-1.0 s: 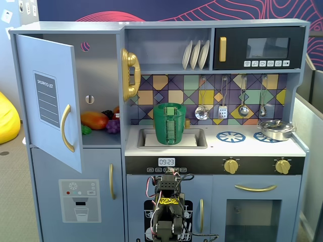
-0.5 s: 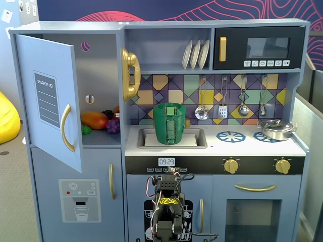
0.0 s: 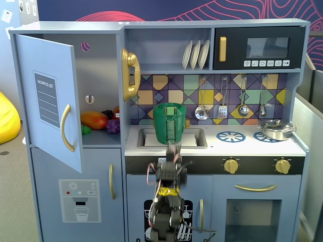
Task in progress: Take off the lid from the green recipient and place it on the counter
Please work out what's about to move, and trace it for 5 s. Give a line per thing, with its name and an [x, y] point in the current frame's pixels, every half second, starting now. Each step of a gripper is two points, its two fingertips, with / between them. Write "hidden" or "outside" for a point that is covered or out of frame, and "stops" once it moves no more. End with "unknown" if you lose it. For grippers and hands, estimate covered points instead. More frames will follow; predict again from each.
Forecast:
green lid: [170, 109] [170, 109] [170, 109] [170, 109] [170, 109] [173, 109] [190, 108] [203, 114] [214, 125] [224, 135] [227, 140]
black robot gripper: [171, 167]/[176, 167] [166, 123]/[174, 123] [166, 115]/[180, 115] [167, 110]/[180, 111] [167, 109]/[177, 110] [169, 109]/[177, 109] [183, 108]/[191, 109] [194, 114]/[203, 116] [204, 125]/[212, 127] [213, 135]/[222, 137] [216, 140]/[227, 142]

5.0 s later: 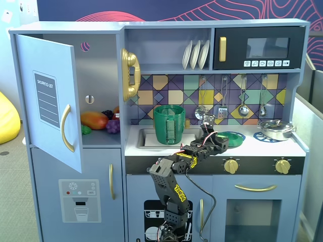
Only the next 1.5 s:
black robot gripper: [216, 140]/[227, 142] [203, 139]/[213, 142] [172, 172]/[179, 173] [169, 182]/[174, 182]

